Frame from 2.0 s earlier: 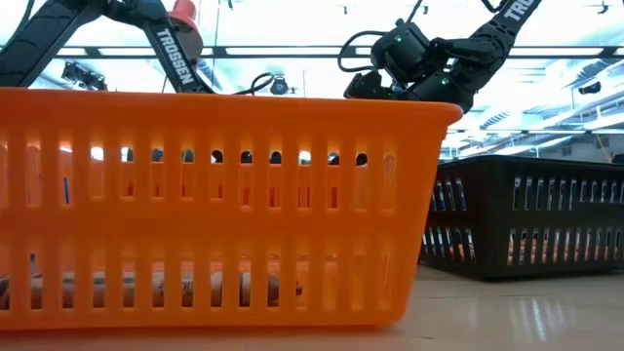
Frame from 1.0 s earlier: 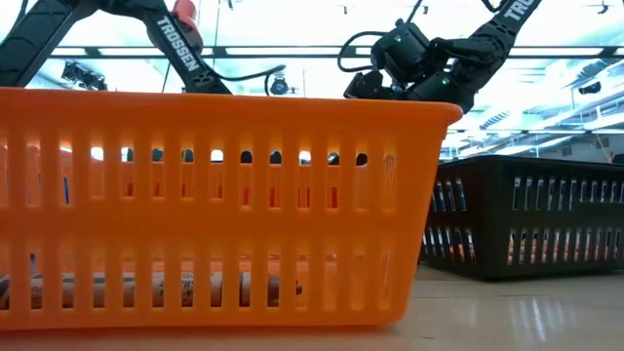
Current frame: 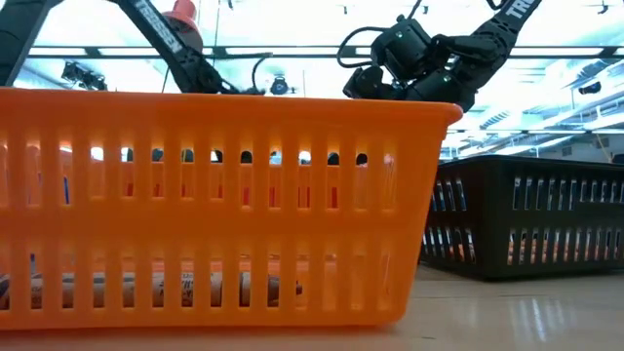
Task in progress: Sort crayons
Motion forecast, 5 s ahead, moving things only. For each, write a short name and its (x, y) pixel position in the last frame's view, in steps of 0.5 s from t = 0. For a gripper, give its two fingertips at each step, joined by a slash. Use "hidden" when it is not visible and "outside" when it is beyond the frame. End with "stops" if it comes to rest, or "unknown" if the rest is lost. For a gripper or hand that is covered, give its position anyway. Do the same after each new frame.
robot's left gripper: (256, 211)/(257, 212) (253, 228)/(257, 231) (250, 235)/(251, 236) (244, 229)/(244, 229) (241, 192)/(242, 191) (162, 159)/(161, 156) (100, 135)/(98, 131) (72, 152)/(68, 148) (62, 168)/(52, 162) (125, 179)/(111, 177) (256, 163)/(255, 168)
robot's right gripper: (324, 167)/(323, 167) (322, 164)/(322, 164) (322, 165)/(322, 164) (322, 165)/(322, 165) (323, 166)/(322, 165) (327, 171)/(326, 171) (328, 173)/(327, 173) (328, 173)/(327, 173) (327, 172)/(327, 172) (323, 166)/(323, 166) (335, 181)/(335, 180)

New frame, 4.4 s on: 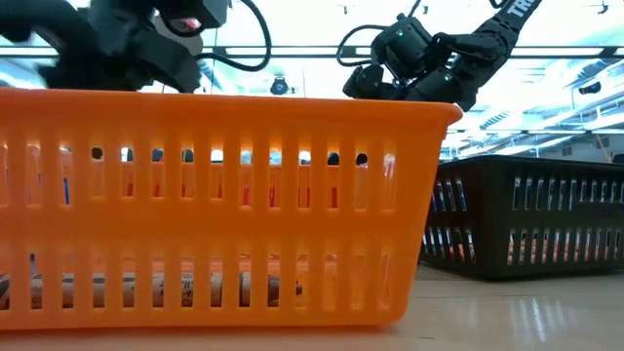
orange plastic basket: (183, 208) (183, 208) (183, 208) (183, 208) (183, 208) (183, 208) (210, 208) stops
robot's left gripper: (92, 174)/(77, 168) (250, 162)/(248, 166) (276, 182)/(276, 185) (275, 215)/(277, 219) (275, 220)/(277, 224) (271, 224)/(273, 228) (273, 235)/(275, 238) (266, 234)/(266, 234) (260, 221)/(260, 221) (222, 169)/(222, 168) (124, 128)/(121, 123)
robot's right gripper: (323, 167)/(323, 167) (330, 176)/(330, 175) (340, 187)/(341, 185) (340, 187)/(341, 185) (338, 185)/(339, 183) (332, 177)/(332, 176) (333, 179)/(334, 178) (333, 179)/(333, 177) (334, 180)/(334, 179) (335, 181)/(335, 180) (338, 185)/(338, 183)

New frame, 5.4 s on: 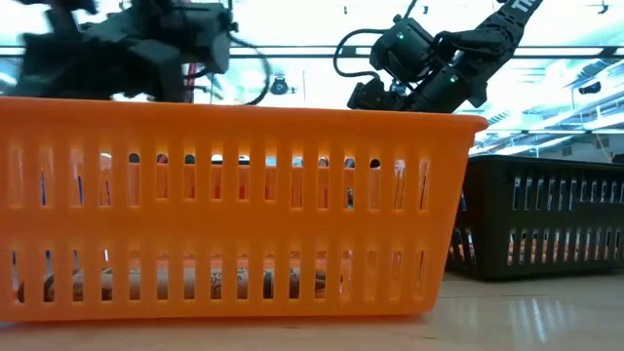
orange plastic basket: (210, 208) (210, 208) (210, 208) (210, 208) (210, 208) (210, 208) (212, 208) (227, 208) (257, 207) (287, 207) (306, 208)
robot's left gripper: (34, 135)/(30, 128) outside (122, 174)/(103, 157) (267, 171)/(264, 173) (269, 190)/(271, 193) (278, 208)/(280, 212) (282, 220)/(285, 223) (281, 219)/(284, 222) (281, 230)/(283, 231) (278, 221)/(277, 222) (293, 223)/(293, 225)
robot's right gripper: (339, 186)/(340, 185) (331, 177)/(332, 175) (327, 171)/(327, 170) (330, 175)/(330, 174) (326, 172)/(327, 173) (323, 167)/(324, 168) (324, 169)/(325, 170) (324, 169)/(325, 170) (321, 164)/(322, 166) (322, 166)/(323, 167) (326, 171)/(327, 172)

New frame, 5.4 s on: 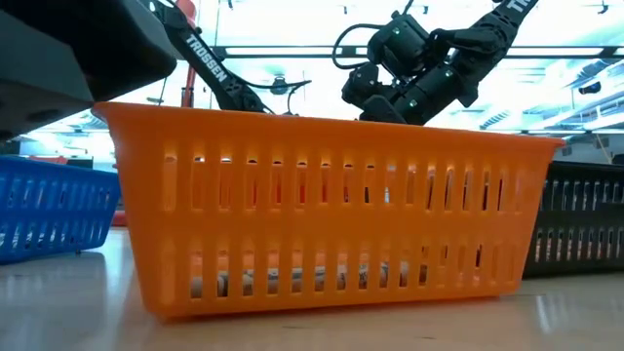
robot's left gripper: (290, 229)/(290, 232) (286, 232)/(286, 232) (278, 214)/(278, 214) (252, 150)/(252, 149) (142, 110)/(140, 106) (18, 166)/(14, 163) (36, 185)/(12, 167) (179, 136)/(170, 130) (238, 106)/(238, 105) (233, 108)/(234, 108) (218, 113)/(218, 113)
robot's right gripper: (327, 172)/(327, 173) (327, 172)/(327, 173) (327, 169)/(328, 170) (333, 173)/(333, 174) (332, 173)/(332, 173) (325, 164)/(325, 164) (326, 164)/(327, 164) (367, 120)/(368, 121) (404, 98)/(405, 100) (425, 99)/(426, 102) (443, 115)/(444, 120)

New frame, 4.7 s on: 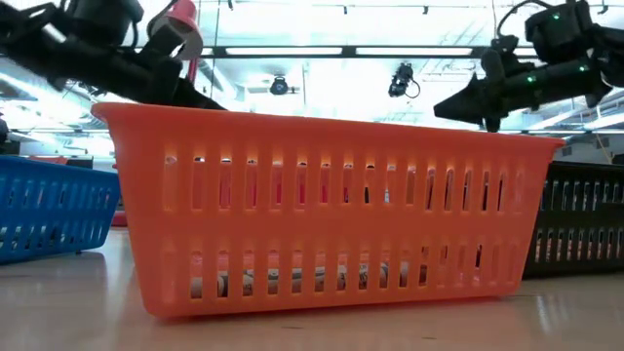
robot's left gripper: (229, 120)/(229, 120) (210, 120)/(211, 120) (207, 130)/(208, 130) (205, 144)/(206, 144) (190, 133)/(190, 133) (176, 124)/(176, 123) stops
robot's right gripper: (432, 107)/(433, 111) (450, 134)/(452, 137) (451, 131)/(453, 136) (452, 138)/(454, 145) (465, 95)/(464, 103) (473, 105)/(474, 112) (476, 128)/(479, 132) (472, 125)/(475, 128) (469, 118)/(470, 123) stops

